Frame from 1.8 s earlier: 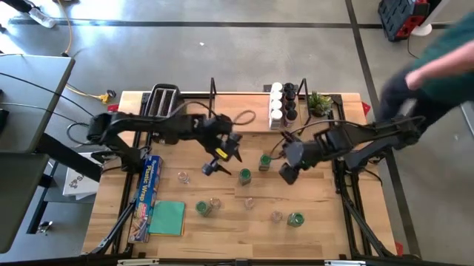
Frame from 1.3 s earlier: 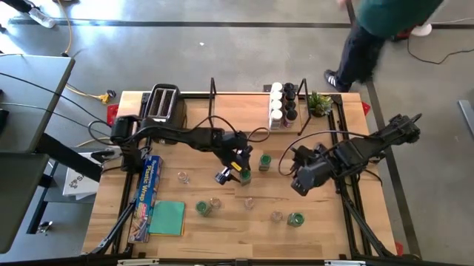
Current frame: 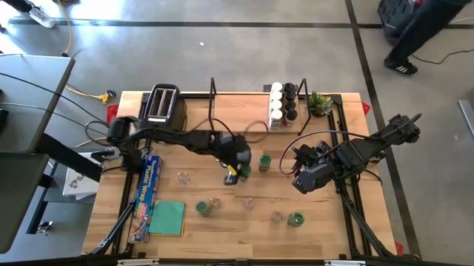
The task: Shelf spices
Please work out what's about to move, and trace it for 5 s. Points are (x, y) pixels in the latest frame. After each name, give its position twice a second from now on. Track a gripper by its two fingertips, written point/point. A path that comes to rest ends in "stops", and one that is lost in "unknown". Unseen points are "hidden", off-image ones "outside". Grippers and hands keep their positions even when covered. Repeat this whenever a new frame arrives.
green-lidded spice jar: (244, 173) (250, 147) (256, 120) (262, 94) stops
green-lidded spice jar: (264, 163) (264, 163) (264, 163) (264, 163) (264, 163) (264, 163) (264, 163) (264, 163) (264, 162) (262, 147) (258, 127)
robot's left gripper: (249, 166)/(247, 175) (251, 94)/(254, 102) (258, 83)/(262, 90) (261, 86)/(265, 93) (263, 84)/(267, 92) (259, 79)/(264, 88) (265, 134)/(264, 147) (267, 156)/(266, 171) (267, 153)/(267, 168) (267, 158)/(267, 168) (263, 139)/(263, 150)
robot's right gripper: (294, 172)/(302, 160) (292, 164)/(301, 153) (292, 165)/(302, 155) (292, 164)/(302, 154) (292, 164)/(302, 154) (288, 167)/(295, 155) (299, 151)/(310, 142) (301, 158)/(311, 149) stops

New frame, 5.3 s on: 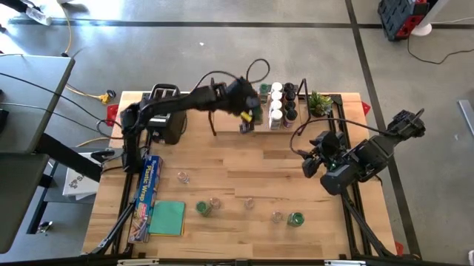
green-lidded spice jar: (256, 116) (259, 107) (261, 110) (260, 110) (261, 109) (262, 109) (263, 109) (263, 108) (262, 106) stops
robot's left gripper: (258, 109)/(259, 119) (261, 98)/(262, 108) (263, 99)/(264, 109) (256, 98)/(257, 109) (251, 114)/(252, 116) (256, 110)/(256, 110) (252, 109)/(252, 109) (263, 120)/(263, 120) (262, 108)/(262, 108) (266, 111)/(266, 111) (267, 103)/(267, 103)

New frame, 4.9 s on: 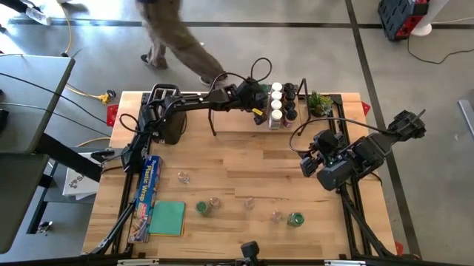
small clear cup: (215, 203) (215, 203) (215, 203) (215, 203) (215, 203) (215, 203) (215, 203) (215, 203) (215, 203) (217, 200) (220, 192)
robot's left gripper: (266, 104)/(266, 104) (265, 108)/(265, 108) (211, 134)/(211, 134) (182, 168)/(189, 180) (190, 189)/(195, 208) (196, 192)/(208, 206) (195, 195)/(207, 209) (195, 197)/(208, 210) (197, 202)/(207, 211) (195, 204)/(199, 209) (185, 185)/(186, 185)
robot's right gripper: (299, 153)/(310, 145) (299, 153)/(310, 145) (298, 146)/(309, 136) (298, 145)/(309, 134) (299, 149)/(309, 138) (301, 151)/(311, 140) (303, 150)/(313, 139) (303, 147)/(313, 136) (303, 147)/(313, 136) (303, 147)/(313, 136) (301, 143)/(312, 132)

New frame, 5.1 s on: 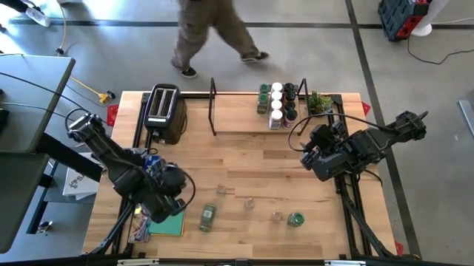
green-lidded spice jar: (295, 219) (295, 219) (295, 219) hidden hidden hidden hidden hidden hidden (260, 120) (260, 118)
robot's left gripper: (185, 184)/(185, 185) (184, 189)/(184, 199) (190, 182)/(190, 194) (171, 183)/(172, 195) (163, 190)/(164, 202) (162, 191)/(163, 203) (160, 193)/(162, 205) (163, 191)/(165, 203) (165, 189)/(167, 200) (167, 188)/(170, 199) (168, 186)/(172, 197)
robot's right gripper: (301, 143)/(312, 132) (302, 146)/(312, 135) (292, 188)/(295, 175) (290, 229)/(292, 213) (296, 228)/(300, 213) (295, 229)/(299, 215) (295, 225)/(298, 215) (269, 159)/(272, 150) (260, 123)/(262, 115) (260, 122)/(261, 111) (263, 118)/(265, 105)

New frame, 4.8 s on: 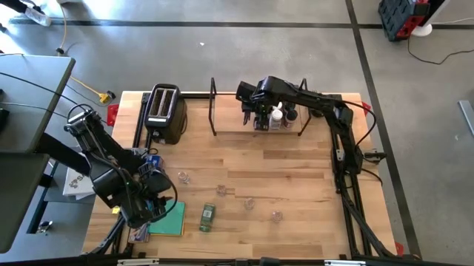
robot's left gripper: (168, 186)/(172, 197) (168, 186)/(172, 197) (167, 187)/(171, 198) (166, 188)/(170, 199) (166, 187)/(170, 198) (168, 184)/(172, 195) (167, 186)/(171, 196) (173, 181)/(178, 191) (180, 195)/(188, 200) (191, 240)/(202, 243) (200, 229)/(213, 232)
robot's right gripper: (261, 120)/(262, 108) (266, 115)/(268, 103) (266, 112)/(267, 100) (257, 132)/(256, 129) (258, 127)/(258, 127) (257, 123)/(258, 123) (242, 122)/(242, 121) (265, 123)/(265, 123) (264, 168)/(264, 168) (281, 168)/(281, 168) (285, 167)/(285, 166)

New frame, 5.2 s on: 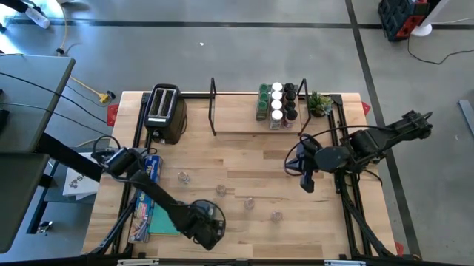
green-lidded spice jar: (207, 218) hidden hidden hidden (235, 165) (240, 170) (243, 168) stops
robot's left gripper: (202, 227)/(214, 229) (202, 228)/(212, 229) (207, 241)/(217, 242) (212, 196)/(222, 194) (229, 174)/(238, 171) (231, 178)/(243, 175) (232, 177)/(241, 175) (242, 156)/(240, 168) (246, 150)/(243, 165) (246, 158)/(241, 172) (246, 163)/(243, 172)
robot's right gripper: (285, 166)/(285, 166) (289, 164)/(289, 164) (304, 134)/(304, 133) (304, 134)/(304, 134) (305, 132)/(305, 132) (306, 133)/(306, 132) (308, 134)/(308, 134) (305, 132)/(305, 132) (305, 125)/(305, 125) stops

